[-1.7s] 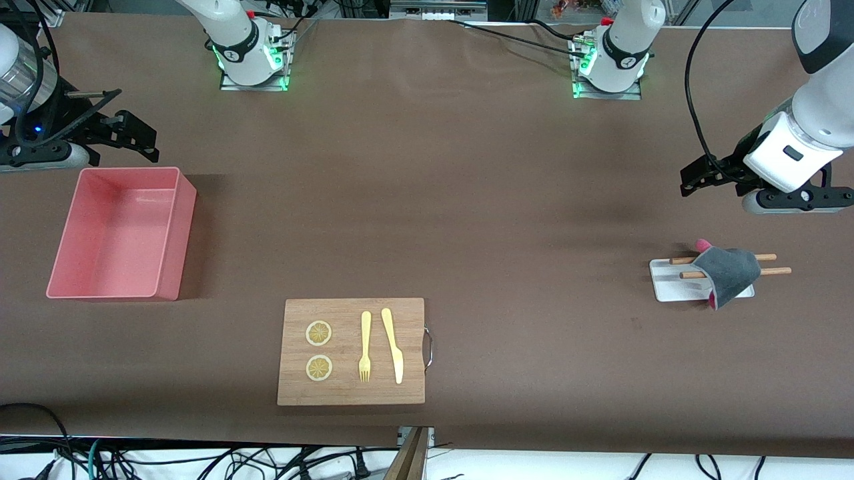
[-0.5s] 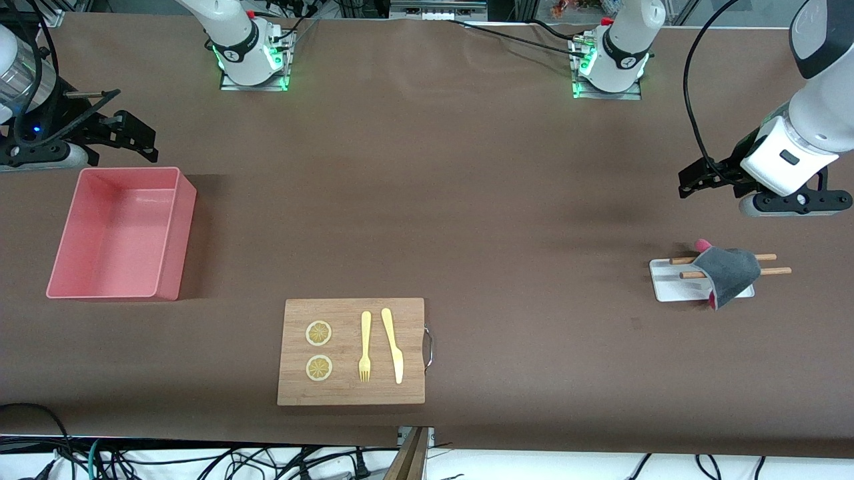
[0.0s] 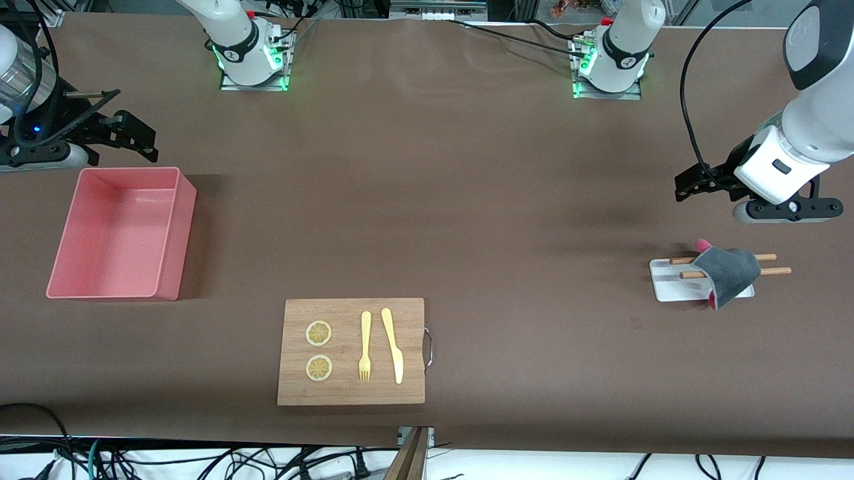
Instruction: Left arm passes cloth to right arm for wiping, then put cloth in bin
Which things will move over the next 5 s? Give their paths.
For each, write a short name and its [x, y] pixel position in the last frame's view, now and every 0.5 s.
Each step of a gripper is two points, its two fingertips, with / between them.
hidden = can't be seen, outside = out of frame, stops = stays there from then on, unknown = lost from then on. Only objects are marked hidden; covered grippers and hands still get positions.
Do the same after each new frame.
robot's left gripper: [679, 196]/[729, 195] [684, 210]/[733, 211] [701, 236]/[753, 237] [716, 291]/[767, 298] [716, 330]/[763, 341] [695, 323]/[736, 333] [686, 312]/[725, 321] [690, 308]/[728, 316] [691, 307]/[727, 314] [703, 309]/[712, 310] [706, 305]/[707, 305]

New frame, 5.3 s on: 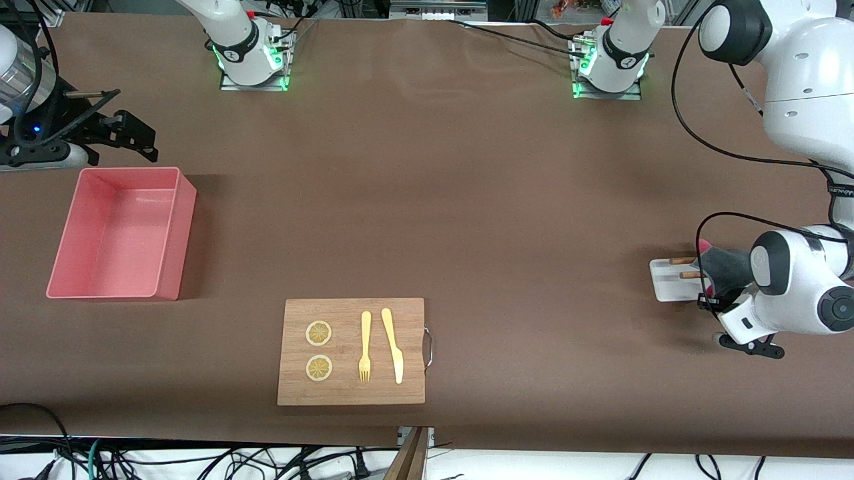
grey and pink cloth: [726, 272] [726, 272] [726, 272] [726, 272] [721, 269] [703, 254] [624, 207] [569, 207] [516, 203] [483, 215] [472, 216]
robot's left gripper: [703, 305]/[709, 306] [702, 300]/[731, 307] [712, 302]/[719, 304] [716, 304]/[717, 304] [728, 295]/[729, 296] [738, 251]/[739, 251] [629, 213]/[630, 213] [550, 201]/[551, 201] [518, 201]/[519, 200] [474, 209]/[475, 208] [470, 209]/[471, 208]
robot's right gripper: [98, 160]/[153, 157] [93, 158]/[150, 154] [132, 151]/[187, 134] [181, 172]/[217, 133] [245, 199]/[257, 152] [297, 220]/[296, 174] [331, 225]/[329, 181] [383, 222]/[382, 178] [424, 222]/[426, 178] [466, 217]/[471, 170] [469, 219]/[475, 172]

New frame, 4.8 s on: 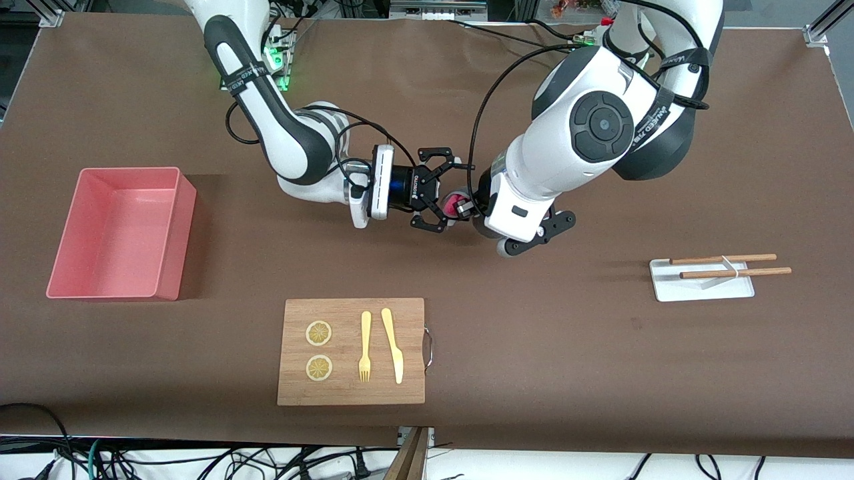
grey and pink cloth: [472, 215] [472, 219] [472, 219] [465, 226] [447, 231] [405, 230] [346, 227] [289, 229] [254, 233] [244, 237] [252, 240]
robot's left gripper: [469, 208]/[470, 208] [470, 209]/[471, 209] [471, 210]/[472, 209] [471, 211]/[473, 210] [470, 215]/[480, 210] [463, 223]/[501, 205] [498, 219]/[543, 209] [553, 211]/[602, 212] [613, 210]/[662, 219] [646, 210]/[694, 222] [673, 225]/[726, 236]
robot's right gripper: [471, 217]/[476, 169] [462, 229]/[469, 183] [467, 223]/[471, 196] [460, 220]/[460, 218] [442, 229]/[443, 227] [402, 232]/[402, 231] [335, 227]/[335, 225] [273, 224]/[273, 223] [229, 223]/[229, 222] [223, 222]/[224, 222] [226, 234]/[227, 233]

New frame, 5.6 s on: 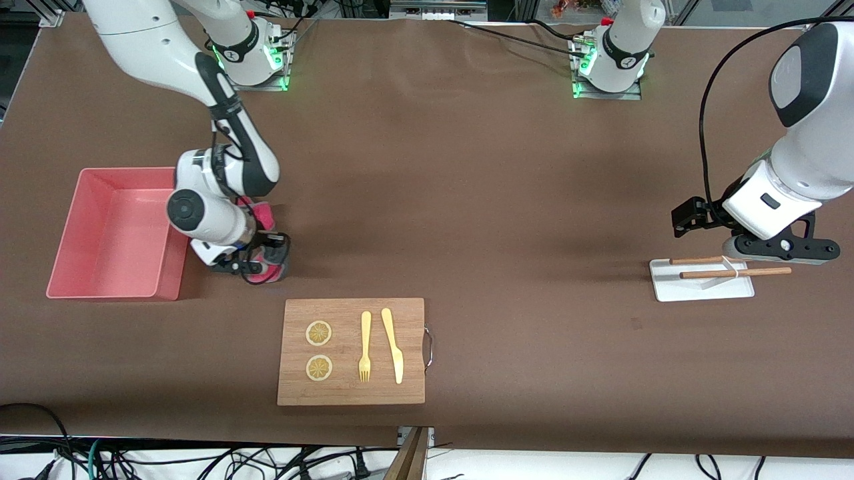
grey and pink cloth: [262, 244] [318, 241] [375, 236] [341, 233] [306, 231] [272, 228] [258, 232] [243, 235] [297, 239] [351, 232] [344, 231]
robot's left gripper: [678, 232]/[731, 235] [694, 224]/[749, 227] [697, 217]/[751, 219] [694, 196]/[747, 199] [694, 191]/[747, 196] [694, 192]/[747, 197] [695, 193]/[747, 198] [699, 193]/[751, 197] stops
robot's right gripper: [269, 244]/[270, 244] [328, 242]/[330, 243] [386, 233]/[388, 234] [393, 230]/[395, 230] [337, 237]/[338, 237] [268, 235]/[269, 235] [213, 239]/[214, 239] [237, 239]/[238, 238] [310, 244]/[311, 244] [364, 238]/[365, 239] [346, 238]/[347, 238]

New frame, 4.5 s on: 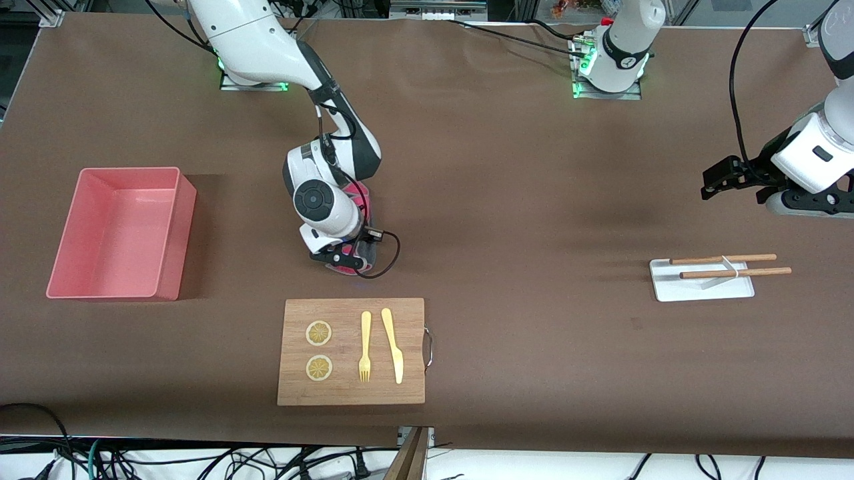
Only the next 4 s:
grey and pink cloth: [351, 232] [344, 231] [233, 225] [153, 213] [139, 219] [156, 229] stops
robot's right gripper: [364, 238]/[365, 239] [346, 238]/[347, 238] [239, 230]/[241, 230] [140, 200]/[142, 200] [117, 207]/[120, 206] [95, 214]/[128, 209] [77, 191]/[127, 183] [56, 149]/[110, 141] [66, 151]/[121, 140]

